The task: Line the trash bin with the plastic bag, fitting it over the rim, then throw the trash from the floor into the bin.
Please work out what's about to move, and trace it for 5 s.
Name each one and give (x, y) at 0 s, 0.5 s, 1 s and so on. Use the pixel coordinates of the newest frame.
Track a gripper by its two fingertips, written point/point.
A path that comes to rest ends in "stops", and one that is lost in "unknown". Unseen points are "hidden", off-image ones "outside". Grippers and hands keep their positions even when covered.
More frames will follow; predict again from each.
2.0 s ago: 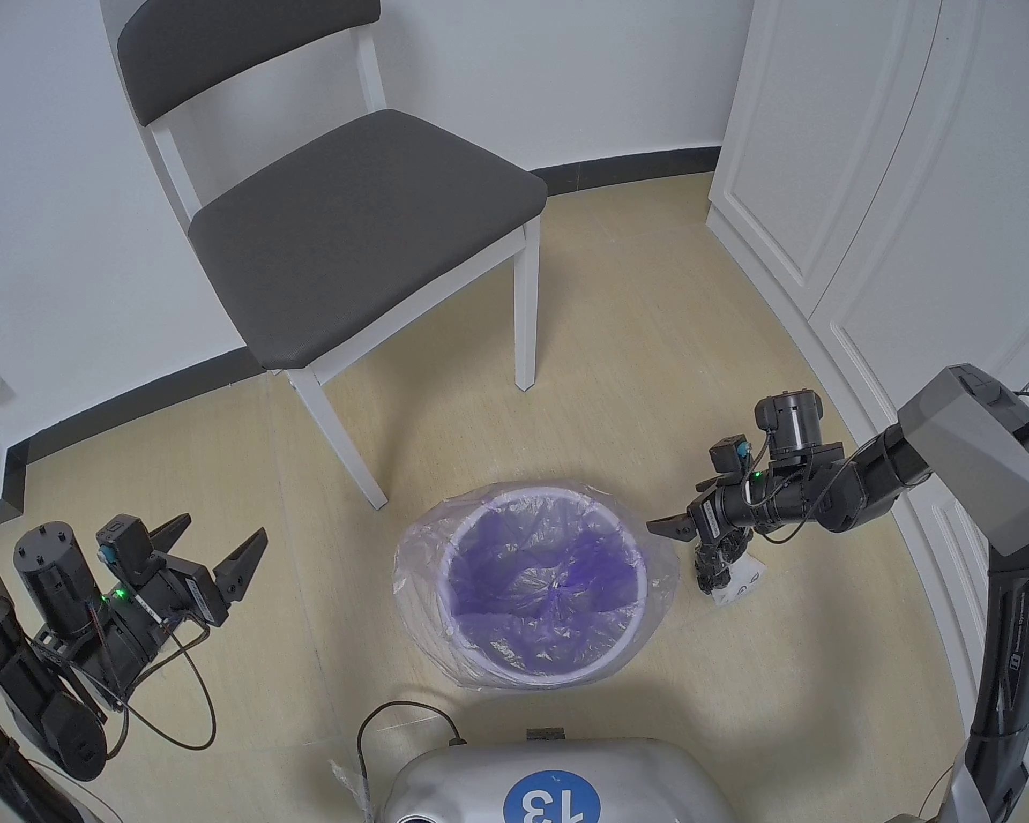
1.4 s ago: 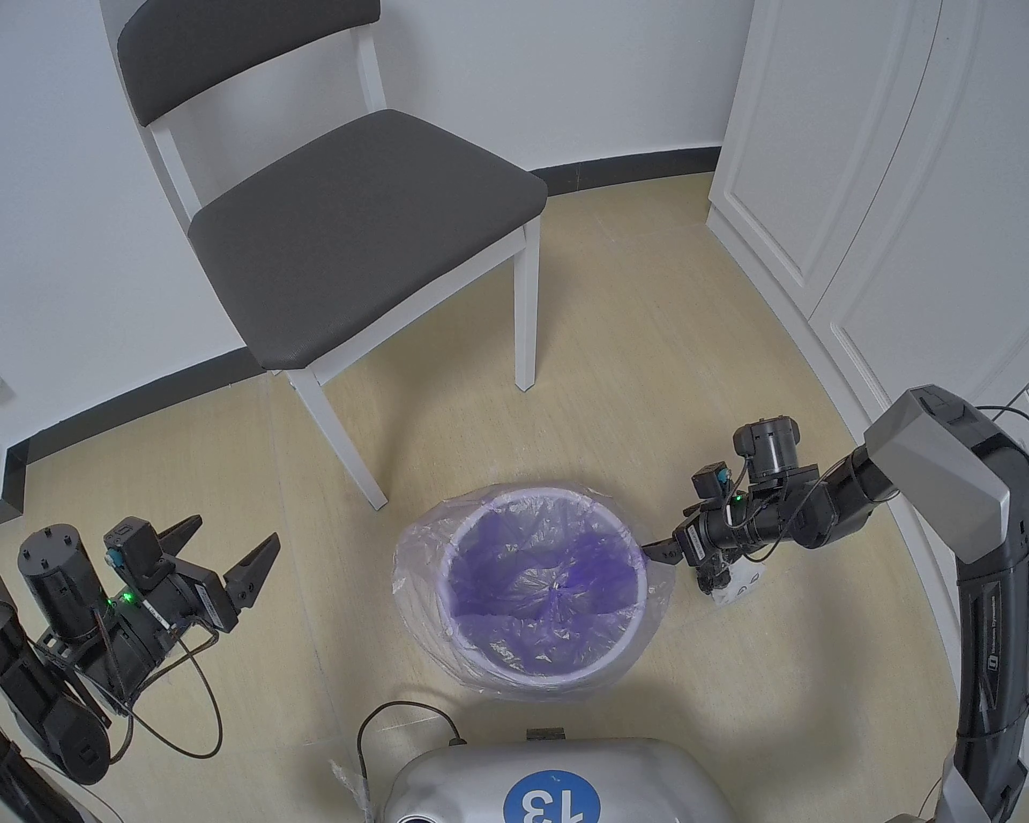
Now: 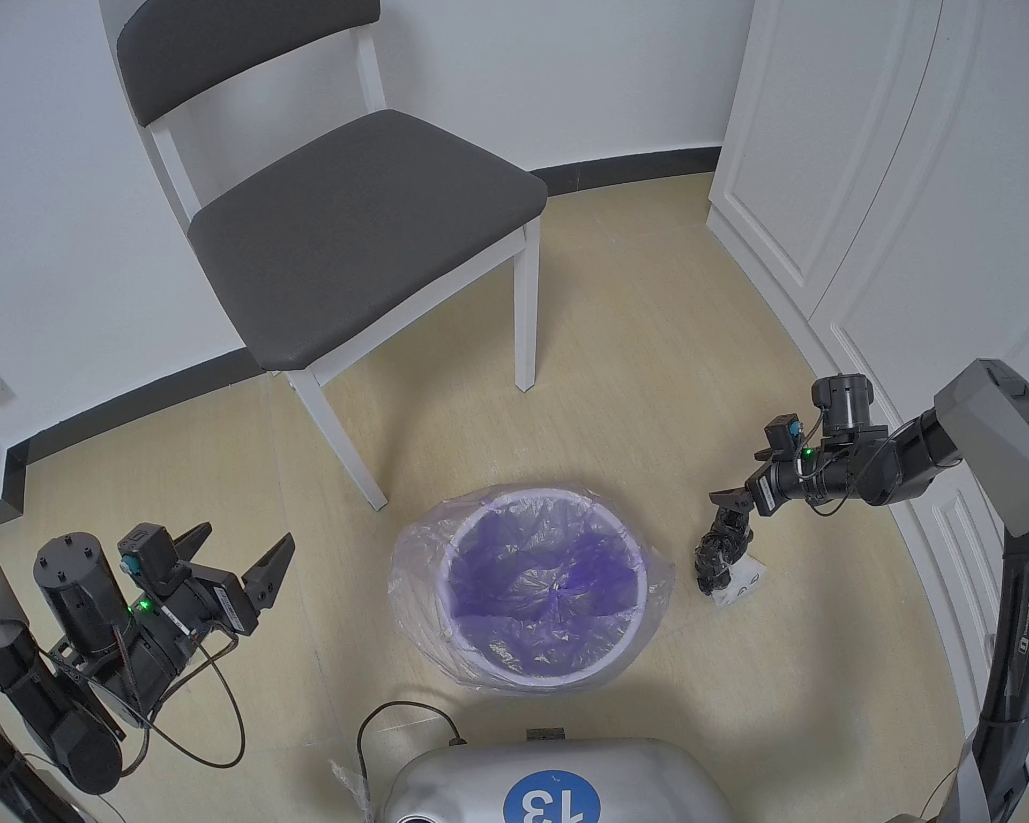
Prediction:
crumpled black and white trash: (727, 553) (727, 553) (727, 553) (726, 553) (727, 545) (723, 534) (733, 529) (745, 477) (763, 368) (716, 341) (583, 464)
robot's left gripper: (214, 532)/(294, 547) (213, 536)/(294, 548) (211, 535)/(292, 542) (212, 535)/(294, 539) (212, 535)/(294, 538) (218, 536)/(301, 541) (223, 537)/(308, 543) (243, 547)/(335, 556) (247, 549)/(341, 557) (248, 543)/(346, 558) (241, 543)/(340, 555)
robot's right gripper: (711, 496)/(755, 461) (709, 534)/(751, 504) (706, 546)/(749, 517) (697, 553)/(739, 528) (717, 542)/(720, 540) (709, 532)/(712, 530) (723, 526)/(726, 525) (746, 465)/(750, 464) (802, 324)/(806, 323) (697, 325)/(703, 323) (536, 499)/(543, 494)

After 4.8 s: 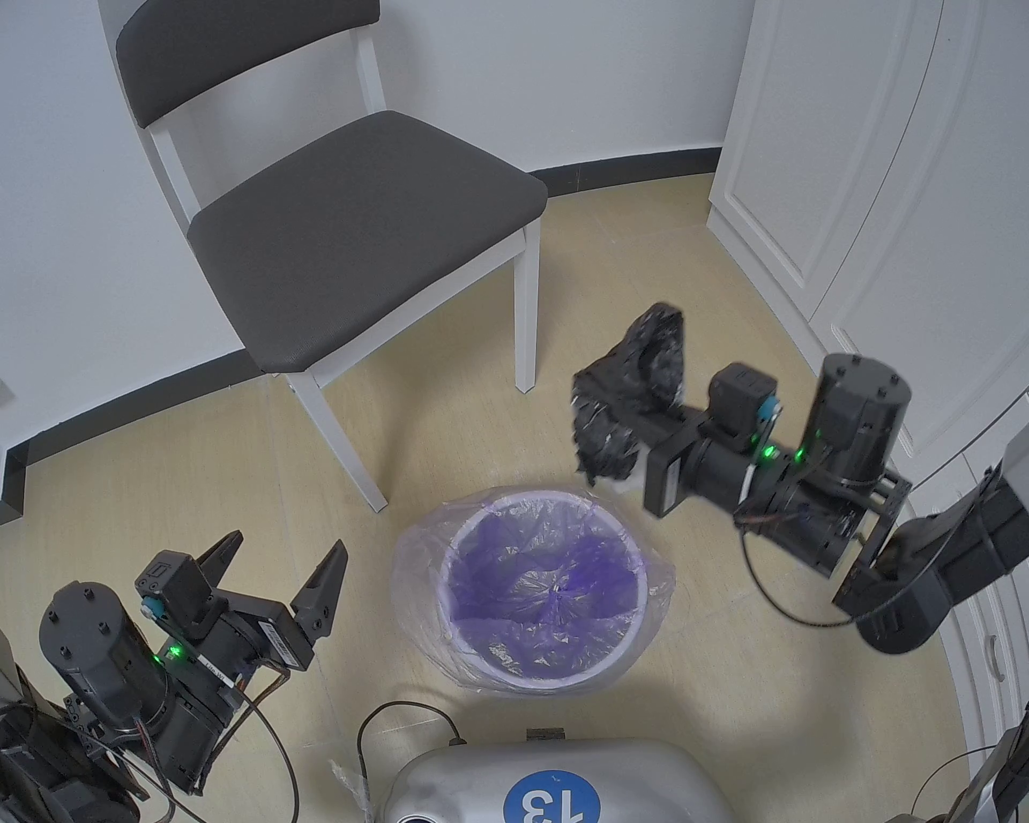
crumpled black and white trash: (630, 399) (513, 563) (511, 603) (521, 579) (529, 587) (532, 575) (531, 582) stops
robot's left gripper: (244, 541)/(343, 555) (252, 557)/(351, 567) (268, 573)/(369, 585) (269, 573)/(370, 586) (270, 575)/(371, 588) (270, 577)/(371, 590) (270, 577)/(371, 590) (272, 580)/(373, 593) (273, 587)/(373, 601) (274, 598)/(374, 612) (276, 600)/(375, 614)
robot's right gripper: (598, 420)/(604, 416) (493, 577)/(500, 572) (494, 600)/(500, 596) (505, 582)/(510, 579) (512, 582)/(517, 580) (518, 571)/(522, 568) (498, 588)/(534, 567) (490, 594)/(551, 557) (554, 552)/(615, 508) (676, 528)/(717, 472) (667, 583)/(692, 520)

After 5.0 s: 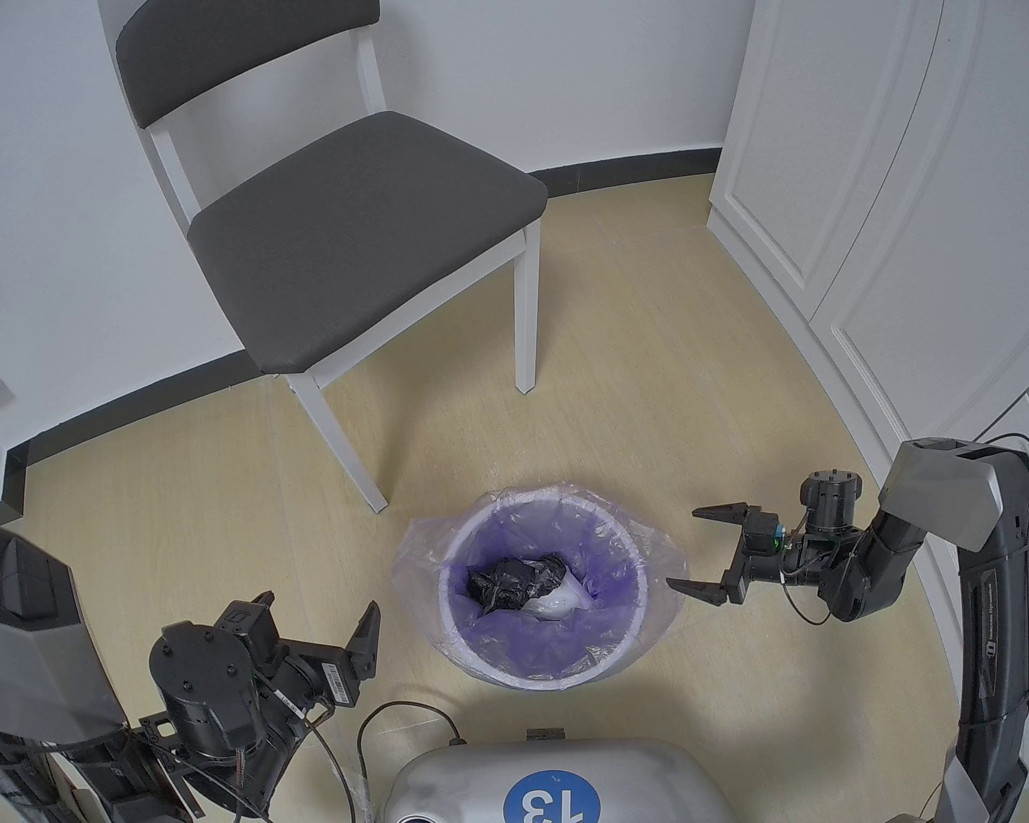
robot's left gripper: (276, 600)/(375, 614) (276, 600)/(376, 614) (276, 600)/(375, 613) (273, 597)/(372, 610) (272, 595)/(372, 608) (274, 597)/(374, 610) (285, 599)/(374, 615) (319, 615)/(385, 636) (342, 597)/(376, 629) (380, 570)/(420, 589) (397, 565)/(439, 583)
robot's right gripper: (667, 583)/(692, 520) (661, 581)/(667, 564) (660, 555)/(661, 552) (635, 534)/(636, 532) (617, 528)/(618, 526) (604, 551)/(626, 509) (640, 536)/(668, 493) (687, 499)/(724, 456) (699, 483)/(739, 440) (699, 471)/(740, 428) (704, 465)/(745, 421)

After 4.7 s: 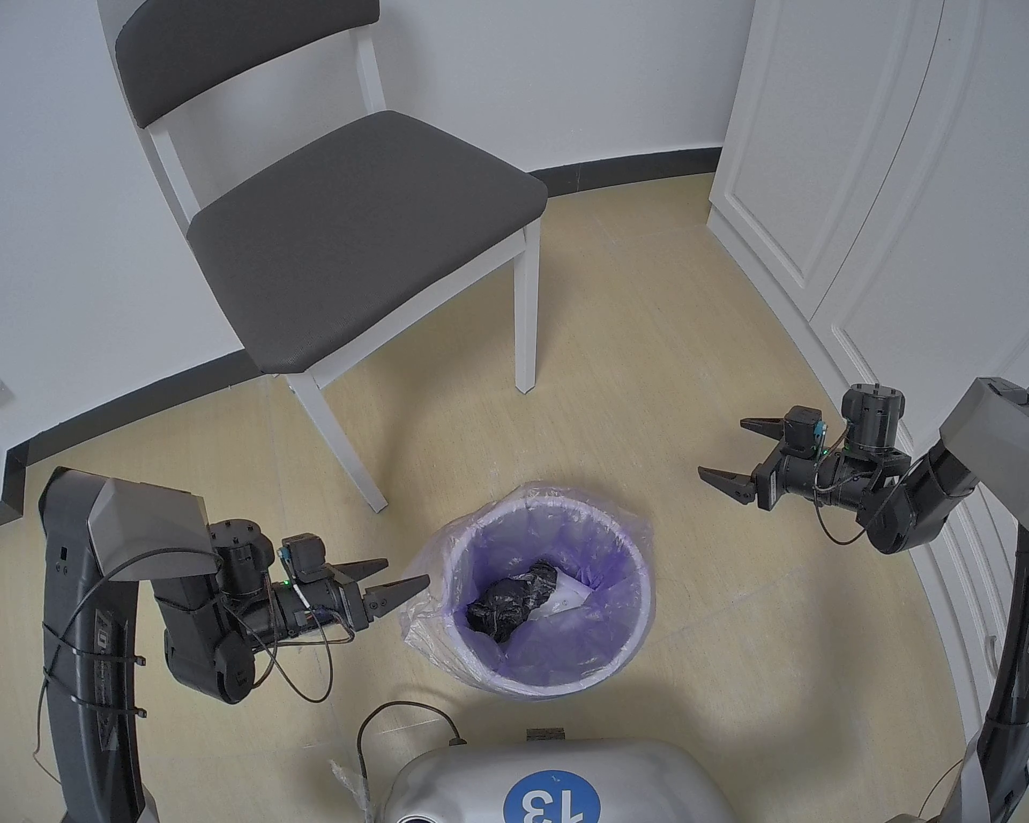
robot's left gripper: (390, 567)/(430, 586) (401, 566)/(444, 584) (416, 578)/(418, 578) (423, 562)/(425, 563) (425, 539)/(427, 540) (432, 538)/(434, 539) (428, 540)/(430, 541) (426, 538)/(443, 546) (367, 529)/(417, 555) (325, 508)/(382, 535) (307, 494)/(370, 526)
robot's right gripper: (701, 469)/(742, 425) (704, 465)/(746, 421) (706, 463)/(748, 419) (705, 464)/(746, 420) (695, 461)/(736, 418) (684, 475)/(724, 432) (636, 541)/(671, 491) (620, 556)/(654, 509) (620, 557)/(654, 510) (660, 541)/(696, 492) (717, 497)/(764, 453)

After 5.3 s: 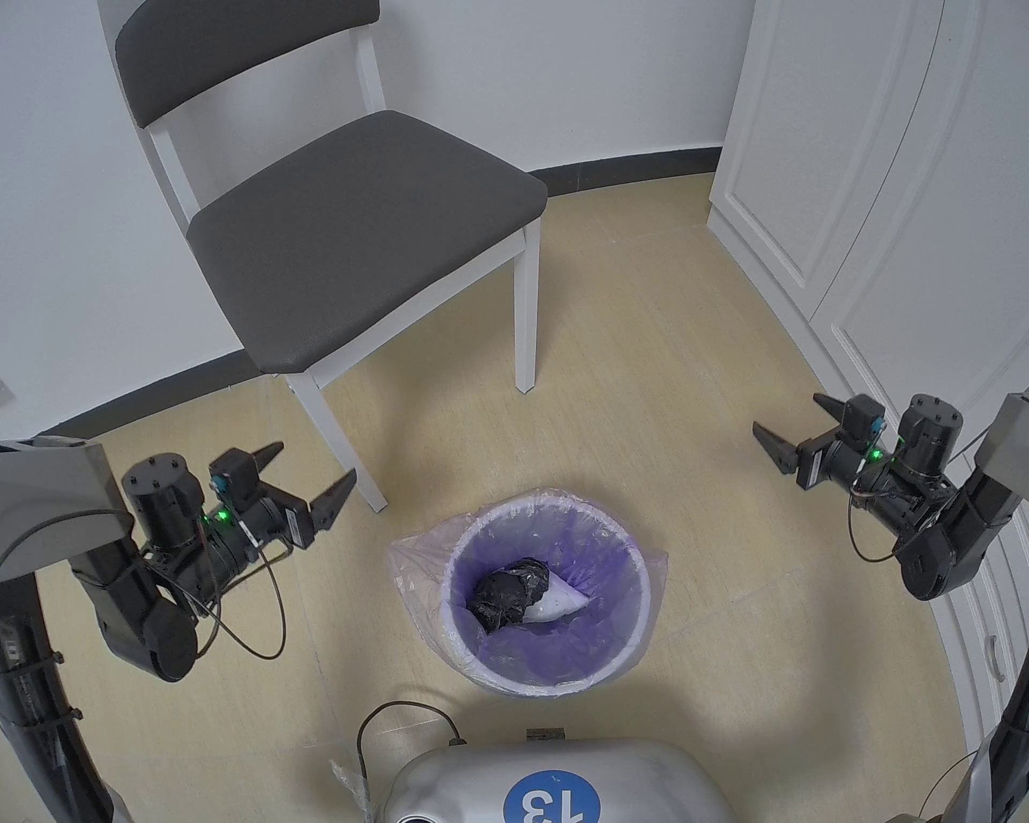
robot's left gripper: (279, 435)/(350, 464) (199, 381)/(278, 399) (33, 340)/(99, 336) outside outside outside (4, 662)/(63, 687) (52, 690)/(124, 726) stops
robot's right gripper: (761, 409)/(820, 386) (816, 295)/(878, 294) (957, 191)/(1009, 214) outside outside outside outside (1006, 656)/outside (994, 666)/outside (1021, 645)/outside (1023, 645)/outside

